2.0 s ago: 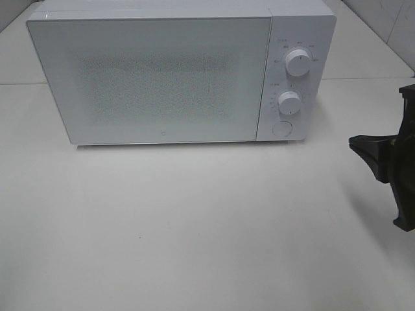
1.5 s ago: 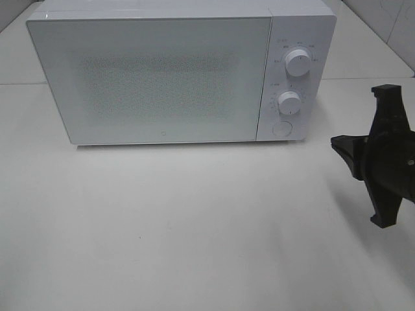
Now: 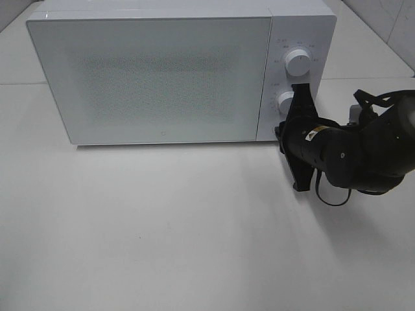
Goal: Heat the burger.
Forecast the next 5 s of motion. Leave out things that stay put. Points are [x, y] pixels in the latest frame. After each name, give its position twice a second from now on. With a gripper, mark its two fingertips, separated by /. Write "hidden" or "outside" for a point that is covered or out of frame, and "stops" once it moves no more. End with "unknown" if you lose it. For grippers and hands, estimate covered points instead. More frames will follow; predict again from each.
white microwave door: [156, 81] [156, 81] [156, 81] [155, 82] [150, 92] [123, 127] [93, 142] [89, 144] stops
right gripper: [278, 128]/[278, 133] [278, 127]/[278, 132] [279, 126]/[279, 131] [279, 126]/[279, 131] [279, 126]/[279, 131] [279, 126]/[279, 131] [279, 126]/[279, 131] [279, 127]/[279, 132] [279, 135]/[281, 140] [286, 152]/[289, 157] [300, 186]/[305, 198]

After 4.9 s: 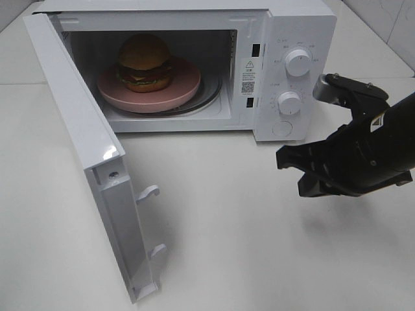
right gripper: [299, 184]/[302, 194] [305, 196]/[321, 216] [309, 188]/[317, 205] [313, 181]/[314, 193] [301, 168]/[295, 180] [273, 148]/[264, 160] [242, 139]/[235, 156] [211, 125]/[205, 142] [183, 111]/[177, 129] [166, 101]/[160, 118] [157, 102]/[150, 121]

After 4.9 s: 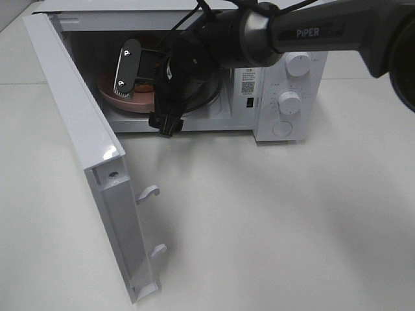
pink plate: [149, 85] [149, 85] [161, 86] [173, 88] [180, 91] [180, 95] [178, 97] [173, 99] [184, 109] [215, 125] [254, 130]
burger: [145, 64] [145, 64] [159, 65] [174, 66] [182, 69] [181, 72] [179, 72] [176, 69] [183, 77] [215, 94] [255, 95]
right gripper: [158, 101]/[151, 119] [153, 107]/[146, 126] [157, 108]/[152, 122] [161, 110]/[158, 119] [165, 112]/[163, 119] [171, 117]/[169, 124] [176, 122]/[174, 129] [181, 126]/[179, 134] [199, 140]/[197, 149] [237, 159]/[235, 168] [280, 170]/[278, 179]

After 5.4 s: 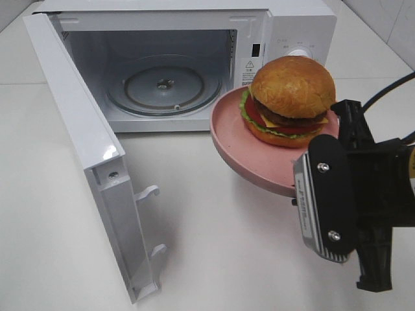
pink plate: [282, 139] [345, 139] [378, 148] [412, 157] hidden hidden hidden [414, 224] [414, 222] [413, 216] [413, 214]
burger: [289, 102] [357, 100] hidden hidden hidden hidden hidden hidden hidden hidden hidden
right gripper: [311, 185]/[308, 196] [385, 184]/[381, 194] outside outside outside outside [405, 205]/[404, 213] [400, 222]/[399, 229] [394, 226]/[392, 234] [386, 206]/[382, 220] [367, 176]/[376, 198]

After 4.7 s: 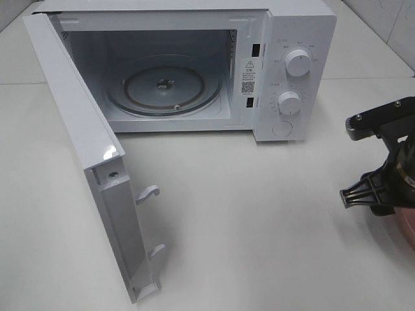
right gripper: [383, 196]/[378, 213] [357, 163]/[375, 187] [374, 198]/[379, 214] outside outside outside outside outside outside outside outside

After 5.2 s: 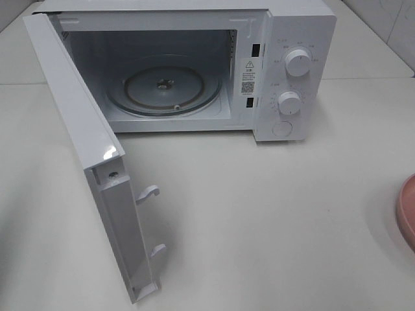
white microwave door: [89, 144] [103, 136] [122, 125] [141, 114] [149, 99] [155, 87] [155, 84] stops
left gripper: outside outside outside [82, 80]/[84, 88] [122, 70]/[124, 79] [171, 63]/[173, 71] [220, 57]/[221, 64] [233, 54]/[233, 61] [227, 58]/[228, 65] [210, 123]/[216, 132] [198, 172]/[207, 181]

